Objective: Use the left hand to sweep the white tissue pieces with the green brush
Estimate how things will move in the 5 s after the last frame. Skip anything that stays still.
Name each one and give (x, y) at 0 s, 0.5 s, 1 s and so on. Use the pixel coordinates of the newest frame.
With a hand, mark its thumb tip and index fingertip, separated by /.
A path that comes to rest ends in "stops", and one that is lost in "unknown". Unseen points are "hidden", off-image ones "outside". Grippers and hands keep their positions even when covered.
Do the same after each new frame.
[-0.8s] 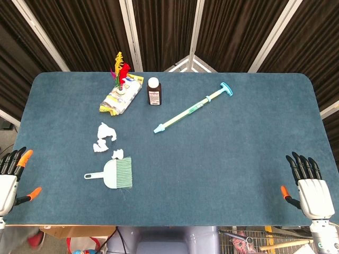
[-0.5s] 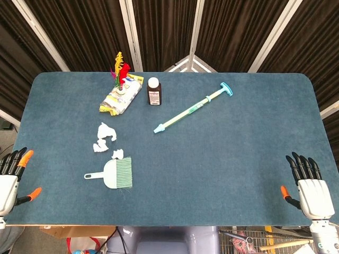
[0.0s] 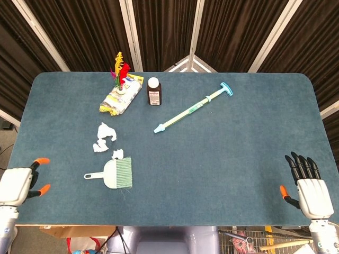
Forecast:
green hand brush: (112, 174) (112, 174) (112, 174) (112, 174) (115, 169) (123, 153) (116, 142) (93, 131) (88, 132) (97, 146) (42, 136)
large white tissue piece: (106, 132) (106, 132) (106, 132) (106, 132) (106, 132) (106, 132) (106, 131) (98, 130) (90, 128) (87, 126) (86, 126)
medium white tissue piece: (101, 146) (101, 146) (101, 146) (101, 146) (101, 146) hidden (101, 146) (91, 145) (83, 144) (87, 134) hidden
small white tissue piece: (118, 155) (118, 155) (118, 155) (118, 155) (122, 152) hidden hidden hidden (100, 143) hidden (61, 140)
left robot hand: (50, 185)/(49, 160) (74, 182)/(75, 165) (95, 179)/(96, 170) (97, 179)/(98, 171) (99, 171)/(100, 164) (107, 152)/(109, 145) (102, 142)/(104, 134) (76, 132)/(78, 124) (70, 133)/(72, 125) (82, 147)/(84, 138) (24, 139)/(25, 131)

